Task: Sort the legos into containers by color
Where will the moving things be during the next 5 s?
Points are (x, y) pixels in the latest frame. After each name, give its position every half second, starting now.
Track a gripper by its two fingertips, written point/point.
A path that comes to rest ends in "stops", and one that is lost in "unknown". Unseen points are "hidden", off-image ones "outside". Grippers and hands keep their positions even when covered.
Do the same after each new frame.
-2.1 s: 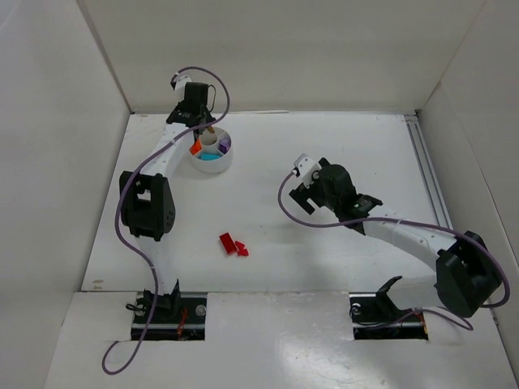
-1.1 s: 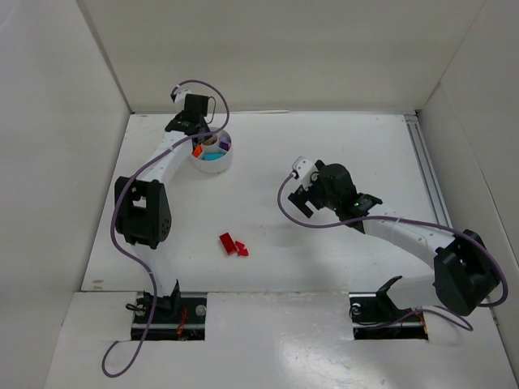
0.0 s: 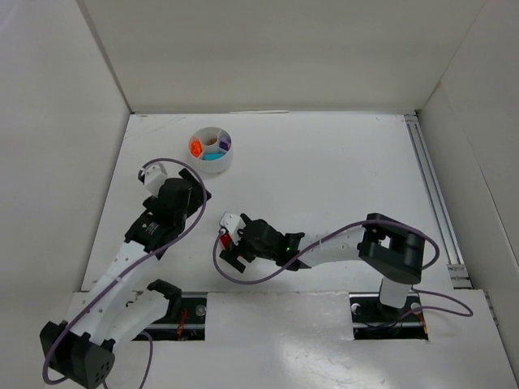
large red lego brick: (228, 243) hidden (232, 236) (239, 225) (242, 218) (234, 192) (214, 141) (198, 119) (200, 123) (200, 128) (197, 138)
robot's left gripper: (178, 206)/(203, 187) (181, 206)/(205, 187) (195, 205)/(219, 191) (235, 212)/(247, 216) (243, 215)/(245, 217) (230, 183)/(235, 182) (201, 133)/(207, 130) (191, 115)/(196, 112) (195, 119)/(201, 117) (195, 122)/(201, 120) (191, 130)/(197, 128)
robot's right gripper: (227, 258)/(239, 233) (225, 247)/(231, 239) (235, 244)/(239, 235) (241, 228)/(245, 217) (244, 227)/(249, 216) (244, 222)/(261, 194) (280, 184)/(300, 162) (299, 181)/(319, 162) (300, 181)/(319, 163) (298, 179)/(317, 161) (297, 180)/(315, 162)

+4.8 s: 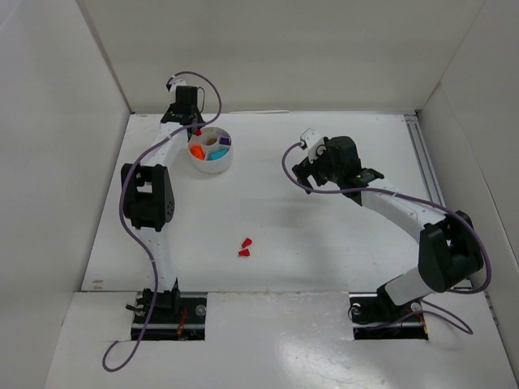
large red lego brick: (197, 131) (197, 147) (199, 150) stops
small red lego piece: (244, 253) (244, 253) (244, 253) (244, 253) hidden hidden (230, 253) (238, 239) (251, 221) (255, 218) (256, 219)
robot's left gripper: (191, 126)/(197, 124) (193, 142)/(198, 140) (191, 140)/(202, 137) (178, 148)/(206, 136) (196, 199)/(221, 185) (195, 208)/(219, 194) (193, 210)/(217, 195) (192, 209)/(215, 194) (227, 214)/(245, 212) (245, 212)/(253, 217) (246, 210)/(253, 214)
robot's right gripper: (298, 180)/(316, 161) (296, 181)/(314, 162) (295, 183)/(312, 163) (261, 226)/(265, 197) (260, 268)/(258, 247) (238, 268)/(238, 252) (232, 262)/(233, 244) (235, 256)/(235, 250) (248, 226)/(249, 220) (252, 221)/(254, 215) (253, 222)/(255, 215)

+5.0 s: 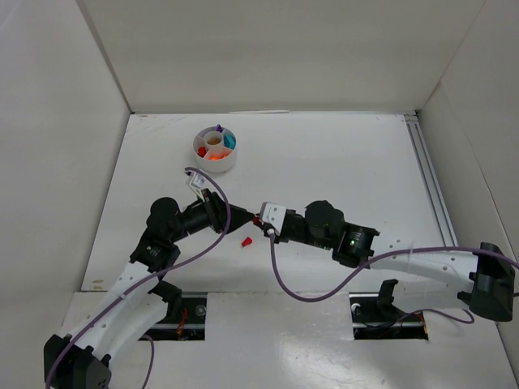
small red lego piece: (256, 219) (257, 217) (255, 217) (253, 215) (243, 191) (225, 159) hidden (200, 148) stops
robot's left gripper: (246, 210)/(253, 214) (248, 210)/(253, 213) (250, 210)/(252, 211) (248, 207)/(250, 208) (243, 197)/(246, 197) (206, 150)/(210, 148) (188, 140)/(192, 138) (192, 143)/(197, 140) (182, 143)/(202, 133) (188, 186)/(211, 173) (186, 197)/(209, 182)
robot's right gripper: (253, 222)/(254, 216) (252, 219)/(254, 212) (249, 219)/(251, 212) (247, 214)/(250, 207) (242, 224)/(254, 192) (264, 222)/(280, 193) (277, 224)/(295, 198) (276, 225)/(294, 200) (266, 238)/(278, 210) (252, 252)/(252, 230) (250, 249)/(247, 233)

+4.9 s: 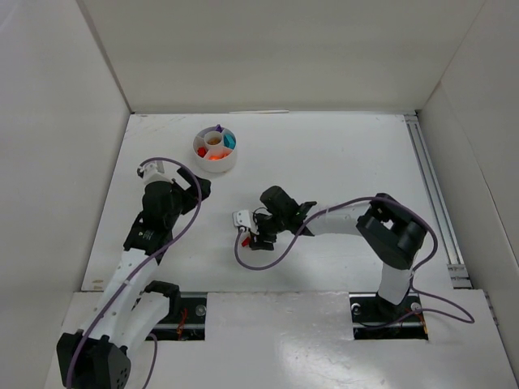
small red lego piece: (247, 242) (246, 242) (254, 216) (258, 202) (256, 203) (254, 204) (250, 196) hidden (202, 148) (202, 150) hidden
robot's left gripper: (186, 196)/(209, 181) (187, 197)/(209, 182) (215, 193)/(233, 188) (244, 199)/(252, 204) (250, 201)/(256, 204) (252, 199)/(254, 200) (250, 194)/(252, 195) (226, 157)/(230, 157) (194, 136)/(198, 134) (194, 141)/(200, 138) (181, 144)/(205, 132)
robot's right gripper: (252, 249)/(249, 232) (248, 243)/(246, 238) (254, 221)/(254, 215) (258, 204)/(259, 197) (251, 207)/(252, 201) (250, 205)/(252, 198) (249, 205)/(254, 189) (254, 211)/(264, 181) (289, 194)/(306, 169) (294, 195)/(310, 171) (295, 194)/(312, 170)

